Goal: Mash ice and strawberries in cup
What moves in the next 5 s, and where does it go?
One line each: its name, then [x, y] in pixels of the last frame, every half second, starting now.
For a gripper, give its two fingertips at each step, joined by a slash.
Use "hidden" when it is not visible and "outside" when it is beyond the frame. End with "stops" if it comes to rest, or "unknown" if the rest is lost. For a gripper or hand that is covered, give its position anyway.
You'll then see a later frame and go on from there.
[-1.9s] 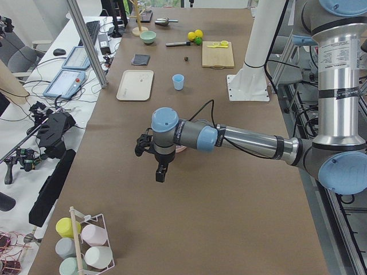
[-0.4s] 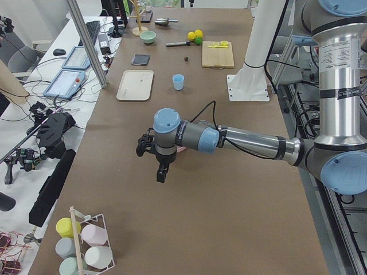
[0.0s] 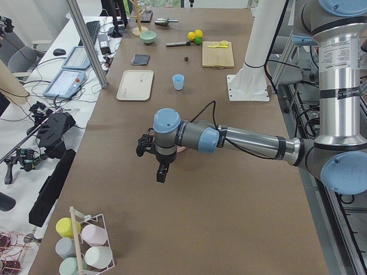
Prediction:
robot's left gripper: [163, 180]/[169, 162] [163, 180]/[169, 162] [162, 178]/[168, 160] [160, 152]/[165, 136] [165, 133]/[169, 119] [170, 135]/[174, 123] [174, 137]/[178, 126] [176, 138]/[179, 128] stops

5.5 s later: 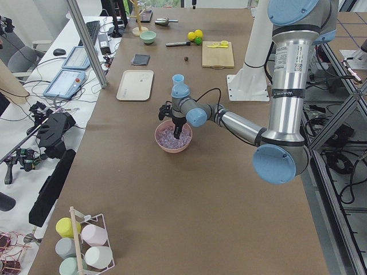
clear ice cube: [177, 138] [176, 137] [174, 135] [171, 132] [173, 114] [174, 95] [176, 76] hidden hidden hidden hidden
robot's left gripper: [178, 139]/[180, 131] [177, 139]/[179, 133] [175, 137]/[177, 132] [173, 132]/[174, 128] [165, 108]/[166, 104] [170, 87]/[171, 83] [176, 76]/[176, 72] [179, 77]/[179, 73] [177, 79]/[178, 70] [171, 89]/[173, 79] [166, 108]/[170, 98]

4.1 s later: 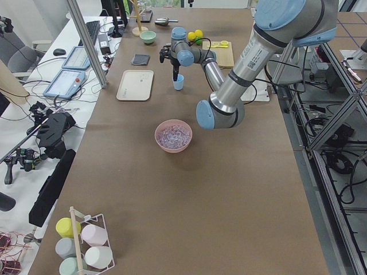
clear ice cube: [178, 140] [178, 140] [178, 140] [178, 140] [178, 140] [178, 140] [178, 140] [178, 139] [179, 138] [174, 130] [174, 103]
robot's left gripper: [176, 81]/[177, 71] [169, 92]/[172, 82] [166, 113]/[169, 103] [169, 132]/[172, 121] [175, 137]/[177, 126] [176, 140]/[178, 129] [178, 141]/[180, 129] [178, 141]/[180, 131] [180, 140]/[180, 133] [174, 129]/[176, 123] [171, 100]/[172, 94]

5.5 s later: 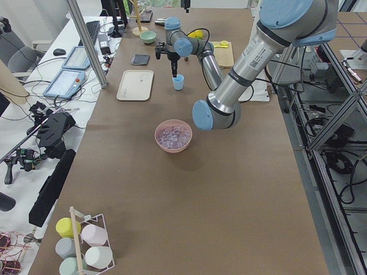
robot's left gripper: [175, 79]/[175, 74] [177, 74]/[177, 69] [177, 76]/[177, 68] [175, 76]/[175, 66] [171, 84]/[173, 74] [167, 98]/[170, 88] stops
robot's right gripper: [188, 12]/[186, 9] [188, 12]/[186, 9] [188, 13]/[186, 9] [187, 12]/[185, 9] [182, 19]/[182, 15] [183, 39]/[184, 34] [188, 52]/[188, 46] [188, 58]/[187, 52] [187, 60]/[186, 54] [186, 60]/[185, 56] [184, 57]/[184, 54]

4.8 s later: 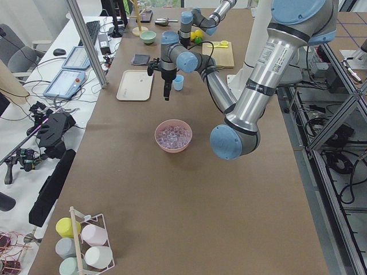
robot's left gripper: [167, 100]/[169, 90] [167, 100]/[169, 90] [166, 101]/[168, 91] [165, 103]/[168, 93] [166, 105]/[169, 95] [166, 105]/[169, 95] [166, 106]/[169, 96] [166, 106]/[169, 96] [162, 107]/[165, 96] [161, 113]/[165, 102] [161, 117]/[165, 106]
robot's right gripper: [185, 59]/[185, 56] [181, 54]/[181, 52] [179, 56]/[179, 55] [180, 66]/[180, 64] [182, 72]/[183, 70] [179, 76]/[180, 74] [177, 78]/[178, 75] [174, 75]/[177, 69] [176, 60]/[179, 54] [176, 48]/[177, 41] [172, 42]/[173, 35]

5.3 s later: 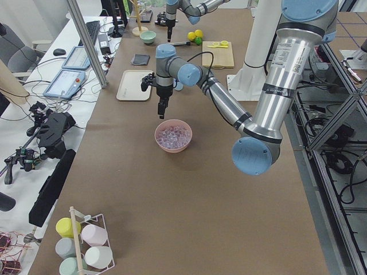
metal muddler with black tip: [178, 44] [178, 44] [178, 44] [178, 44] [177, 42] [175, 39] [174, 38] [175, 48] [173, 49] [171, 51] [171, 53]
robot's left gripper: [162, 119]/[166, 108] [162, 118]/[166, 107] [162, 117]/[166, 106] [162, 117]/[166, 106] [161, 117]/[165, 106] [161, 116]/[165, 105] [161, 116]/[165, 106] [161, 118]/[165, 107] [162, 122]/[166, 111] [164, 125]/[167, 113] [167, 126]/[170, 114]
robot's right gripper: [170, 41]/[170, 35] [170, 41]/[171, 35] [171, 45]/[171, 39] [174, 48]/[173, 43] [174, 46]/[173, 44] [170, 40]/[169, 38] [167, 39]/[166, 37] [166, 48]/[165, 46] [168, 50]/[167, 48] [169, 48]/[167, 47] [168, 51]/[166, 50]

